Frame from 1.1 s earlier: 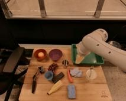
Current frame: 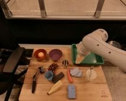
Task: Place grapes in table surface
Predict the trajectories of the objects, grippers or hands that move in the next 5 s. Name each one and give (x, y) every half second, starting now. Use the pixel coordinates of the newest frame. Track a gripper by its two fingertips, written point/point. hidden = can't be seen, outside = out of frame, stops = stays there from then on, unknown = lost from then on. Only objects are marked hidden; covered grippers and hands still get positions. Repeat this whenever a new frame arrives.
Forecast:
robot's right gripper: (77, 62)/(76, 47) (77, 62)/(76, 47) (77, 62)/(76, 47) (74, 60)/(72, 45) (67, 62)/(59, 49) (59, 66)/(48, 55) (56, 68)/(46, 59) (56, 70)/(46, 60) (55, 69)/(45, 60) (54, 71)/(44, 63) (55, 74)/(46, 66)

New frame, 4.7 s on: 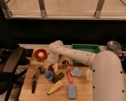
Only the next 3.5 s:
bunch of dark red grapes: (53, 68) (52, 68) (52, 69) (51, 66) (51, 61) (52, 59) (51, 62) (50, 66)
blue cup: (49, 75) (48, 76) (47, 77) stops
robot's right gripper: (55, 72)/(45, 64) (54, 75)/(47, 68) (51, 72)/(49, 70) (50, 67)/(49, 66) (51, 60)/(50, 59) (52, 56)/(52, 56) (51, 61)/(51, 60) (51, 68)/(47, 62)

